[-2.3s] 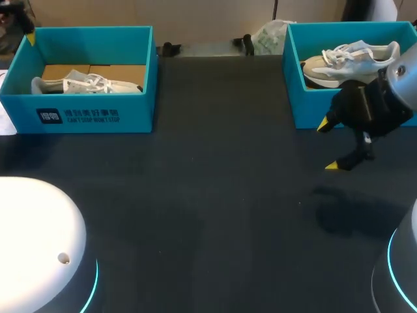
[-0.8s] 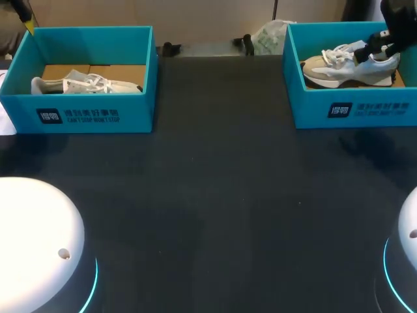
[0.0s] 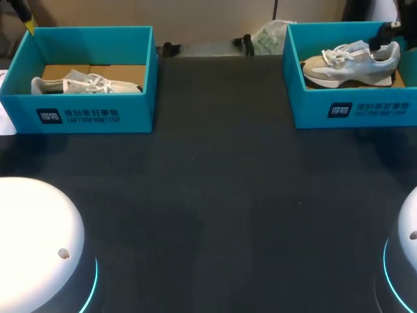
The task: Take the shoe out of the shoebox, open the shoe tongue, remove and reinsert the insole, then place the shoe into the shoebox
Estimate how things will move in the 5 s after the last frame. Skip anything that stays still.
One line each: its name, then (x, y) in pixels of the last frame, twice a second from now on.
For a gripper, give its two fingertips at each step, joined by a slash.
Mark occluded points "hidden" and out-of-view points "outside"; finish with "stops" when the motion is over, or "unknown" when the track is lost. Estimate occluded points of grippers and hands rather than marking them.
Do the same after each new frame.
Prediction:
white and beige sneaker: (352, 66) (352, 66) (352, 66) (352, 66) (352, 66) (352, 66) (352, 66) (352, 66) (353, 61) (354, 52) (355, 38)
robot's right gripper: (372, 51)/(405, 49) (378, 41)/(412, 40) (385, 39)/outside (385, 43)/(405, 42) (387, 49)/(403, 49) (390, 53)/(405, 53) (388, 59)/(403, 59) (384, 67)/(401, 66) (392, 68)/(397, 68) (398, 59)/(403, 58) (400, 36)/(406, 36)

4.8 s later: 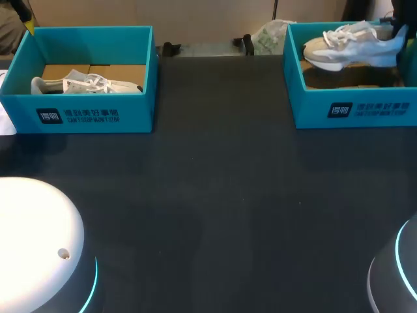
white and beige sneaker: (355, 47) (355, 24) (352, 13) (349, 11) (337, 20) (318, 33) (295, 50) (276, 68) (265, 84) (253, 100) (244, 121)
robot's right gripper: (399, 47)/(405, 46) (404, 22)/(410, 21) (405, 9)/(411, 8) (405, 10)/(412, 9) (392, 18)/(399, 17) (375, 34)/(383, 34) (354, 53)/(362, 53) (336, 78)/(343, 77) (314, 104)/(322, 103) (316, 105)/(323, 104) (317, 110)/(325, 109)

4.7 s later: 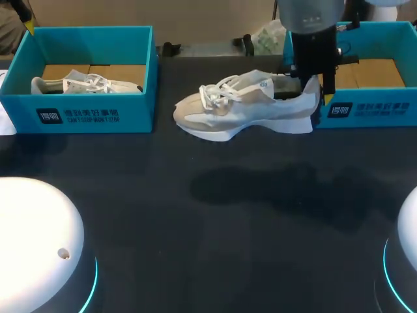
white and beige sneaker: (248, 106) (241, 131) (238, 153) (237, 176) (231, 193) (225, 200) stops
robot's right gripper: (316, 105)/(323, 104) (312, 126)/(320, 126) (308, 153)/(315, 153) (306, 176)/(313, 176) (294, 191)/(301, 191) (283, 198)/(289, 198) (280, 199)/(291, 198) (272, 190)/(291, 188) (261, 182)/(294, 164) (261, 179)/(283, 149) (266, 181)/(281, 147)

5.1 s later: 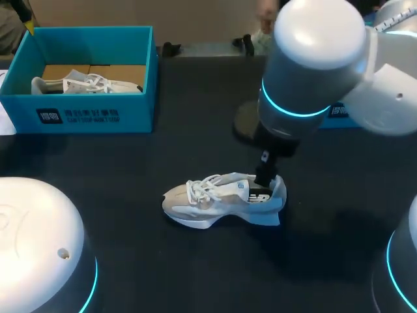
robot's right gripper: (263, 183)/(275, 148) (287, 190)/(287, 155) (311, 196)/(306, 163) (321, 201)/(317, 170) (329, 204)/(324, 173) (330, 205)/(325, 174) (330, 205)/(325, 174) (321, 208)/(318, 176) (304, 210)/(303, 179) (284, 218)/(285, 187) (275, 216)/(277, 186)

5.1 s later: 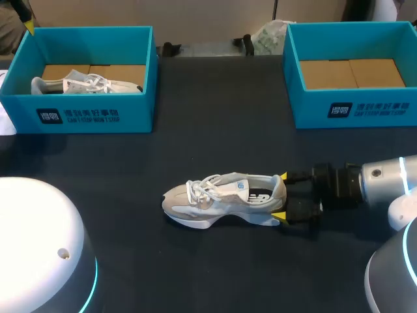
robot's left gripper: (31, 34)/outside (31, 34)/outside (31, 34)/outside (31, 34)/outside (31, 32)/outside (41, 26)/(9, 46) (38, 25)/(18, 49) (52, 37)/(51, 63) (51, 50)/(69, 72) (45, 53)/(78, 65) (79, 77)/(117, 83)
robot's right gripper: (273, 216)/(275, 186) (265, 218)/(266, 188) (259, 218)/(259, 190) stops

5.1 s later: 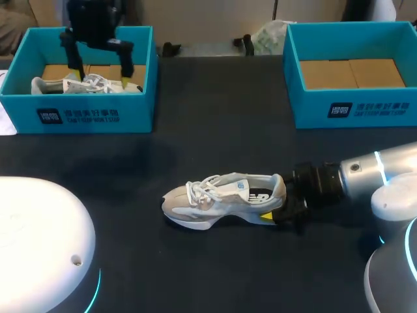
robot's left gripper: (87, 81)/(124, 86) (126, 101)/(165, 106) (158, 136)/(197, 138) (186, 158)/(225, 158) (200, 171)/(239, 173) (202, 170)/(241, 173) (207, 174)/(245, 175) (219, 179)/(256, 180) (225, 185)/(259, 187) (224, 189)/(257, 193) (214, 189)/(247, 196)

